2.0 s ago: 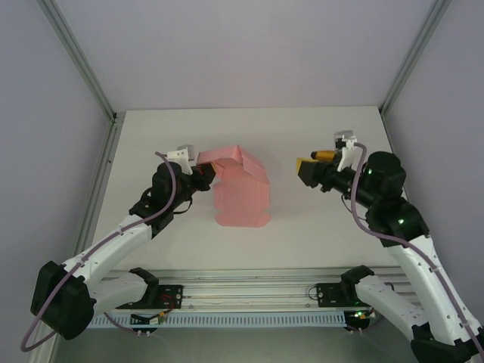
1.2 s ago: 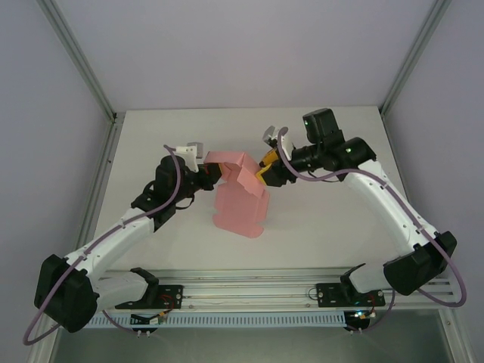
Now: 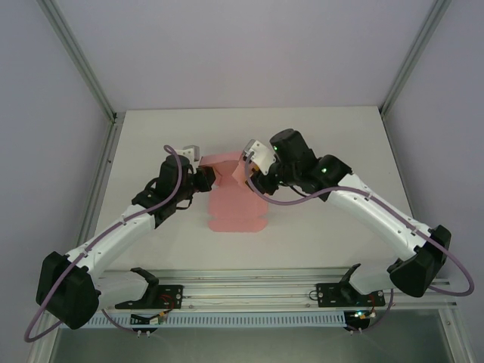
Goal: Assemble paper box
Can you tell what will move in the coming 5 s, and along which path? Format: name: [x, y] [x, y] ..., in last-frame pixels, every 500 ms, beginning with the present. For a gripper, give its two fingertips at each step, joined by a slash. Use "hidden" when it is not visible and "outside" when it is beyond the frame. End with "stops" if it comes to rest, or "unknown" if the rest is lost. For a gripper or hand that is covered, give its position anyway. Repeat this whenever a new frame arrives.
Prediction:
pink paper box: [235, 191] [238, 188] [240, 177] [242, 170] [243, 177] [243, 184] [244, 191] [242, 208] [231, 219] [234, 218] [237, 216]
robot's left gripper: [212, 169]/[213, 169] [214, 170]/[215, 170] [212, 172]/[213, 172] [207, 172]/[208, 171] [207, 178]/[208, 177] [211, 180]/[212, 180] [209, 181]/[211, 181] [231, 179]/[232, 180] [238, 194]/[238, 195] [246, 172]/[246, 197] [200, 116]/[228, 133]
robot's right gripper: [249, 177]/[256, 169] [253, 166]/[260, 158] [256, 148]/[257, 147] [248, 130]/[249, 130] [247, 139]/[248, 138] [252, 146]/[260, 141] [249, 160]/[273, 142] [286, 166]/[313, 156] [303, 176]/[331, 173] [311, 175]/[339, 174] [266, 196]/[282, 179]

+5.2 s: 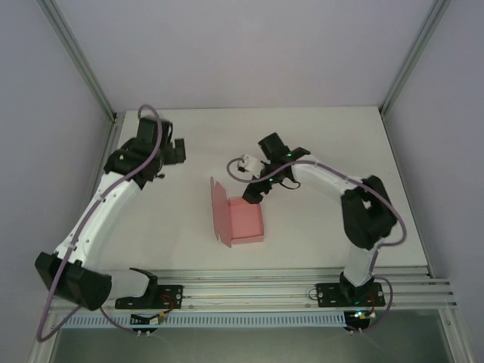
pink paper box: [237, 216] [236, 215] [248, 195] [261, 183] [269, 183] [276, 182] [265, 178] [251, 179] stops
robot's left gripper: [144, 145]/[176, 145] [137, 171]/[169, 166] [141, 170]/[171, 165] [158, 168]/[187, 165] [193, 159]/[217, 165] [218, 152]/[235, 164] [225, 155]/[238, 169] [228, 157]/[235, 167] [230, 164]/[231, 166] [233, 159]/[233, 159] [232, 156]/[232, 156]
robot's right gripper: [247, 195]/[256, 176] [242, 204]/[246, 193] [259, 193]/[260, 192] [280, 201]/[292, 203] [293, 191]/[313, 193] [297, 182]/[309, 180] [288, 174]/[289, 173] [276, 171]/[276, 171] [278, 172]/[278, 172] [275, 165]/[276, 165] [273, 154]/[275, 154]

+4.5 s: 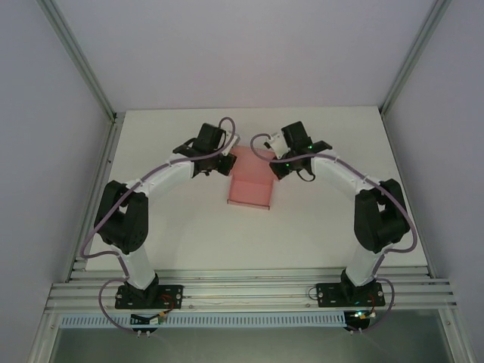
pink paper box: [252, 177] [250, 179] [248, 181] [246, 187] [245, 195] [242, 201] [239, 206] [240, 207] [240, 208] stops
robot's left gripper: [233, 159]/[233, 159] [232, 157]/[232, 157] [228, 166]/[228, 166] [229, 175]/[229, 175] [227, 185]/[229, 185] [210, 195]/[233, 199] [196, 188]/[221, 180] [200, 206]/[223, 198] [211, 209]/[226, 204] [215, 207]/[227, 204] [215, 208]/[227, 206]
robot's right gripper: [275, 165]/[276, 164] [273, 154]/[275, 154] [268, 165]/[269, 165] [269, 176]/[269, 176] [269, 183]/[269, 183] [264, 189]/[264, 189] [261, 191]/[262, 191] [258, 206]/[267, 203] [261, 223]/[286, 214] [259, 201]/[284, 200] [253, 209]/[271, 208]

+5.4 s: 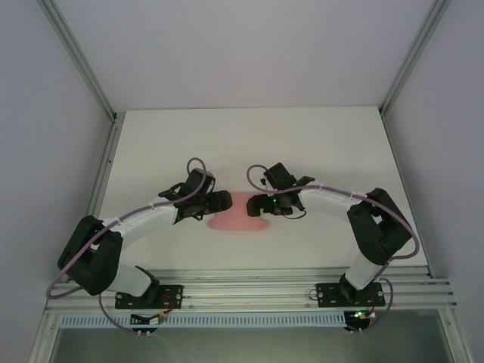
pink paper box: [239, 212] [240, 213] [239, 213] [244, 206] [249, 198] [255, 195] [258, 201] [256, 201] [254, 205] [251, 212] [251, 213]
robot's left gripper: [211, 201]/[228, 199] [211, 203]/[221, 200] [216, 202]/[217, 202] [212, 203]/[213, 203] [201, 186]/[218, 186] [234, 184]/[242, 214] [245, 195]/[244, 212] [247, 195]/[247, 206] [236, 201]/[237, 211] [239, 209]/[239, 217] [239, 209]/[239, 217]
robot's right gripper: [253, 209]/[275, 208] [254, 203]/[276, 207] [249, 203]/[270, 210] [243, 203]/[256, 211] [246, 198]/[252, 202] [271, 191]/[275, 199] [271, 198]/[274, 208] [277, 185]/[288, 211] [296, 180]/[311, 175] [275, 200]/[282, 191] [277, 199]/[278, 198]

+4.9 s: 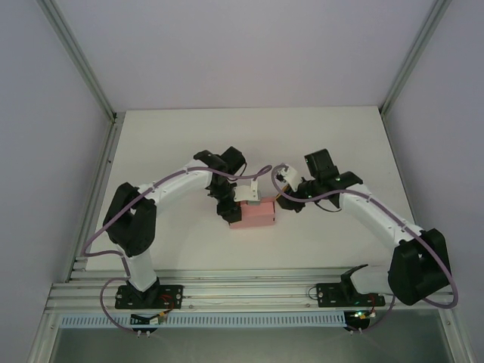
pink paper box: [252, 213] [247, 213] [247, 211] [247, 211] [244, 212] [243, 221] [245, 220] [247, 219] [247, 217] [246, 214] [246, 212]
robot's left gripper: [240, 209]/[239, 217] [237, 209]/[238, 217] [237, 208]/[238, 216] [236, 207]/[239, 216] [239, 193]/[245, 210] [220, 176]/[236, 198] [210, 201]/[224, 212] [220, 208]/[225, 212] [228, 204]/[228, 204] stops
robot's right gripper: [278, 199]/[279, 197] [273, 194]/[273, 194] [271, 193]/[271, 193] [271, 194]/[271, 194] [271, 198]/[271, 198] [268, 204]/[268, 204] [273, 202]/[273, 202] stops

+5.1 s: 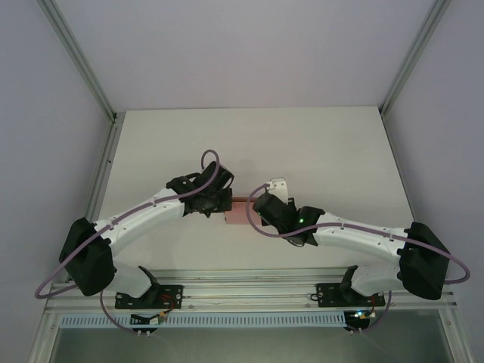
robot's left gripper: [227, 201]/[227, 201] [225, 201]/[225, 201] [225, 202]/[226, 202] [223, 205]/[228, 205] [206, 206]/[233, 205] [217, 205]/[231, 198] [222, 201]/[227, 198] [222, 201]/[227, 198] [223, 202]/[227, 200] [223, 203]/[225, 202] [225, 198]/[227, 197]
robot's right gripper: [273, 200]/[273, 200] [272, 200]/[272, 200] [272, 200]/[272, 200] [272, 205]/[272, 205] [272, 206]/[272, 206] [272, 206]/[272, 206] [268, 210]/[282, 208] [264, 200]/[286, 201] [267, 209]/[274, 212] stops

